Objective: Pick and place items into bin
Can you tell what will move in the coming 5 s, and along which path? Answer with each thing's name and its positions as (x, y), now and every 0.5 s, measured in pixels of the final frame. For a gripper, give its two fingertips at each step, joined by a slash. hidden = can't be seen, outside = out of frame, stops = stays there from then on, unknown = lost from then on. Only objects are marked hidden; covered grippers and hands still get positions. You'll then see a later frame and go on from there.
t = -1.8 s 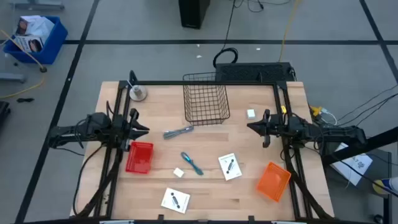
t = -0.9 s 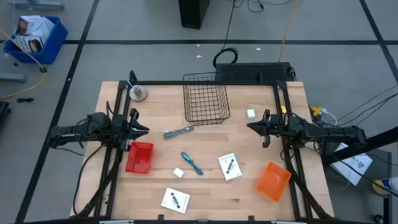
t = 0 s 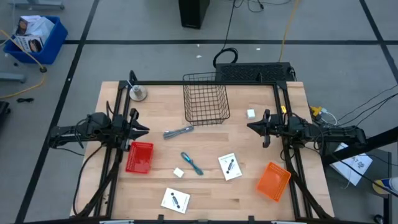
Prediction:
robot's left gripper: (150, 130)/(149, 132) (150, 130)/(149, 132) (149, 124)/(149, 126) (148, 121)/(147, 122) (147, 119)/(147, 120) (148, 119)/(148, 121) stops
robot's right gripper: (246, 127)/(246, 126) (246, 126)/(246, 126) (247, 126)/(247, 126) (244, 129)/(244, 129) (243, 125)/(244, 124) (230, 126)/(234, 119) (231, 129)/(236, 123) (246, 114)/(255, 111) (248, 109)/(257, 107) (247, 113)/(255, 110) (248, 114)/(256, 112)

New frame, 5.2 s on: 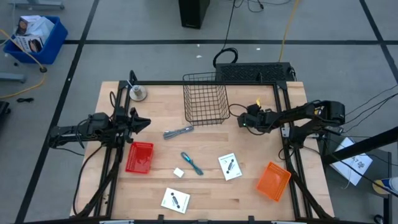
white charger block: hidden hidden hidden hidden (202, 89) (202, 97) (201, 103) (201, 105) hidden hidden (201, 107)
robot's right gripper: (249, 114)/(255, 113) (247, 111)/(253, 109) (227, 101)/(232, 97) (206, 90)/(212, 85) (199, 92)/(204, 88) (199, 99)/(204, 95) (197, 106)/(201, 102) (195, 106)/(200, 100) (191, 103)/(196, 96) (183, 129)/(186, 119) (176, 162)/(178, 152)

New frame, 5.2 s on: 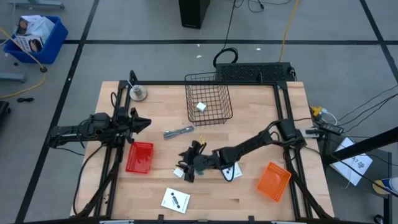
white charger block: (178, 172) (178, 172) (179, 173) (180, 172) (179, 169) (181, 156) (196, 113) (208, 90) hidden hidden hidden
robot's right gripper: (176, 166)/(179, 157) (177, 174)/(180, 164) (177, 174)/(180, 165) (177, 177)/(181, 168) (178, 175)/(181, 170) (177, 162)/(179, 155) (194, 109)/(199, 104) (205, 92)/(209, 89) (199, 93)/(204, 90) (199, 97)/(204, 93) (190, 107)/(195, 101)

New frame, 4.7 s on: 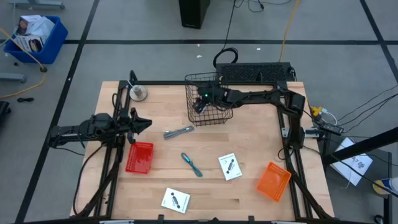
grey bundled cable: (178, 132) (178, 132) (178, 132) (178, 131) (180, 129) (181, 126) (177, 125) (170, 132) (155, 147) (142, 151) (140, 149)
robot's left gripper: (152, 121)/(152, 123) (157, 116)/(158, 122) (167, 117)/(171, 125) (171, 124)/(175, 132) (172, 126)/(176, 134) (176, 127)/(177, 129) (176, 124)/(176, 124) (163, 133)/(163, 133) (148, 151)/(148, 151) (134, 149)/(134, 149) (132, 154)/(133, 154)
robot's right gripper: (196, 98)/(200, 93) (185, 121)/(188, 114) (187, 131)/(188, 122) (194, 131)/(195, 122) (194, 132)/(196, 123) (194, 133)/(196, 124) (194, 132)/(195, 123) (194, 126)/(195, 117) stops

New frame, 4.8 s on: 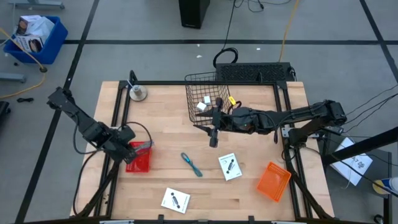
grey bundled cable: (139, 148) (141, 151) (143, 154) (144, 154) (145, 154) (143, 154) (139, 156) stops
robot's left gripper: (133, 150)/(134, 151) (134, 155)/(135, 157) (132, 148)/(135, 152) (134, 147)/(138, 155) (138, 146)/(142, 156) (138, 147)/(142, 156) (139, 151)/(139, 152) (137, 152)/(140, 155) (153, 146)/(155, 150) (181, 149)/(180, 156) (192, 155)/(189, 163)

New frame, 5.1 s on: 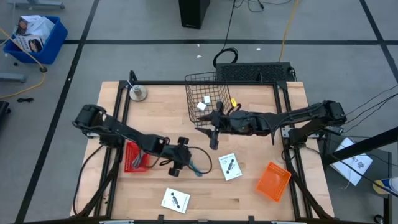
teal bundled cable: (192, 164) (195, 166) (186, 159) (177, 153) (153, 153) (141, 153) (140, 154) (138, 155) stops
robot's left gripper: (192, 157)/(189, 165) (194, 160)/(193, 165) (193, 157)/(193, 158) (174, 153)/(175, 154) (147, 157)/(148, 157) (132, 161)/(134, 161) (134, 155)/(140, 156) (163, 149)/(167, 153) (179, 149)/(183, 154) (191, 141)/(194, 146) (208, 148)/(208, 149)
robot's right gripper: (195, 127)/(197, 119) (195, 130)/(196, 121) (195, 130)/(197, 122) (198, 131)/(199, 122) (198, 129)/(199, 120) (198, 129)/(199, 120) (198, 129)/(199, 120) (199, 131)/(200, 122) (208, 147)/(210, 139) (221, 147)/(221, 146) (241, 147)/(241, 147)

